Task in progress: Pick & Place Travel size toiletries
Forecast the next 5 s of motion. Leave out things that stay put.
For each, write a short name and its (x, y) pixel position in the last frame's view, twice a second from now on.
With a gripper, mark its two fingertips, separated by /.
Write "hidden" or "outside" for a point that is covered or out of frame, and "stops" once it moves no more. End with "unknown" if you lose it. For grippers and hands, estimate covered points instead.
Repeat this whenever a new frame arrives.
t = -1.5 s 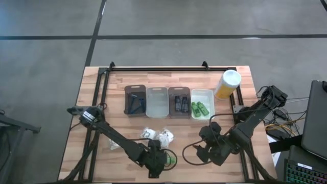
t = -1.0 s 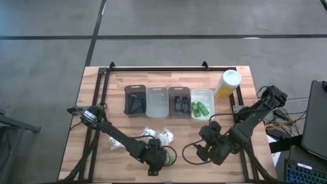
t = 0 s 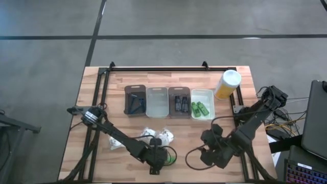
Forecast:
small green bottle: (168, 159) (173, 150) (179, 140) (181, 135) (180, 133) (180, 133) (182, 133) (197, 120) (202, 114) (202, 111) (202, 111)
robot's left gripper: (163, 156)/(163, 162) (171, 148)/(172, 155) (176, 134)/(179, 141) (176, 131)/(179, 137) (176, 130)/(179, 136) (176, 130)/(179, 136) (173, 133)/(177, 142) (160, 133)/(164, 145) (156, 130)/(161, 140) (144, 114)/(149, 124) (145, 106)/(149, 114)
robot's right gripper: (198, 148)/(201, 139) (195, 156)/(199, 150) (183, 149)/(188, 143) (178, 139)/(183, 135) (176, 133)/(180, 131) (177, 132)/(179, 131) (178, 132)/(180, 131) (191, 127)/(194, 125) (200, 108)/(203, 106) (199, 105)/(202, 104) (197, 109)/(202, 107)

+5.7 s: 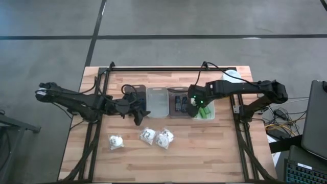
robot's left gripper: (146, 103)/(150, 111) (146, 103)/(150, 111) (146, 103)/(150, 111) (146, 103)/(150, 111) (146, 103)/(150, 111) (146, 103)/(150, 111) (146, 103)/(150, 111) (146, 103)/(150, 111) (147, 113)/(149, 121) (137, 123)/(140, 131) (111, 129)/(115, 137)
robot's right gripper: (190, 111)/(196, 105) (189, 117)/(195, 109) (187, 126)/(193, 116) (189, 131)/(193, 123) (189, 134)/(193, 126) (189, 136)/(192, 129) (189, 136)/(191, 130) (177, 139)/(180, 133) (170, 143)/(175, 137) (172, 140)/(176, 134) (176, 141)/(180, 133)

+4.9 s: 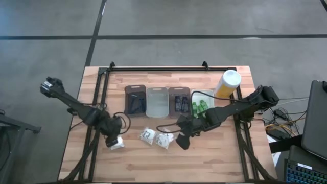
white plastic packet: (117, 142) (114, 142) (115, 145) (115, 145) (115, 145) (116, 146) (117, 147) (127, 142) (148, 127) (157, 110) (148, 101)
robot's left gripper: (113, 130)/(116, 139) (108, 132)/(112, 141) (116, 140)/(116, 149) (110, 134)/(111, 143) (108, 141)/(109, 149) (111, 142)/(112, 149) (113, 145)/(113, 148) (119, 150)/(119, 151) (145, 127)/(145, 128) (156, 112)/(156, 112) (148, 102)/(148, 102)
robot's right gripper: (176, 140)/(180, 132) (177, 141)/(181, 130) (176, 139)/(181, 129) (174, 134)/(180, 125) (174, 134)/(180, 125) (174, 133)/(181, 125) (174, 132)/(181, 124) (172, 131)/(179, 123) (176, 122)/(183, 112) (189, 123)/(197, 113) (192, 123)/(199, 112)

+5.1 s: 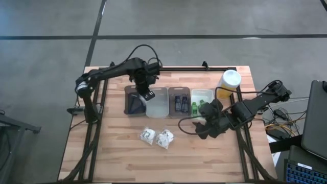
white plastic packet: (145, 99) (160, 101) (161, 109) (156, 113) (157, 113) (157, 112) (157, 112) (157, 110) stops
robot's left gripper: (144, 97)/(144, 97) (160, 101)/(160, 101) (160, 110)/(160, 110) (156, 112)/(157, 111) (157, 112)/(157, 112) (156, 112)/(158, 110) (155, 113)/(158, 111) (155, 113)/(158, 110) (159, 109)/(162, 106) (157, 129)/(159, 130) (161, 128)/(161, 134)

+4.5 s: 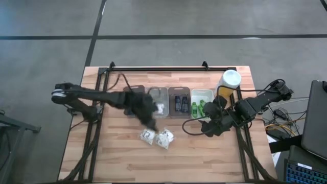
white plastic packet: (163, 141) (163, 141) (163, 141) (162, 140) (160, 139) (160, 126) (162, 105) (160, 102) (157, 102) stops
robot's left gripper: (157, 129)/(159, 130) (161, 128)/(161, 134) (162, 130)/(159, 135) (161, 131)/(158, 136) (155, 136)/(155, 136) (157, 120)/(157, 120) (162, 96)/(162, 96) (152, 102)/(153, 103) (149, 99)/(153, 102) (147, 118)/(149, 125) (142, 128)/(145, 135)
robot's right gripper: (199, 120)/(205, 108) (199, 120)/(205, 108) (199, 120)/(205, 108) (200, 120)/(206, 108) (201, 119)/(207, 107) (206, 115)/(212, 102) (212, 107)/(218, 95) (211, 104)/(218, 93) (210, 102)/(218, 91) (210, 105)/(217, 94) (208, 109)/(214, 98)

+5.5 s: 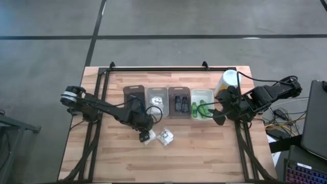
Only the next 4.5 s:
white plastic packet: (148, 136) (149, 136) (151, 133) (156, 105) (157, 105) (157, 109) stops
robot's left gripper: (146, 125)/(148, 133) (147, 130)/(148, 134) (150, 131)/(150, 131) (157, 99)/(157, 99) (156, 103)/(156, 103) (157, 105)/(157, 109) (160, 105)/(160, 116) (165, 133)/(164, 143) (176, 131)/(174, 139) (171, 132)/(167, 139)

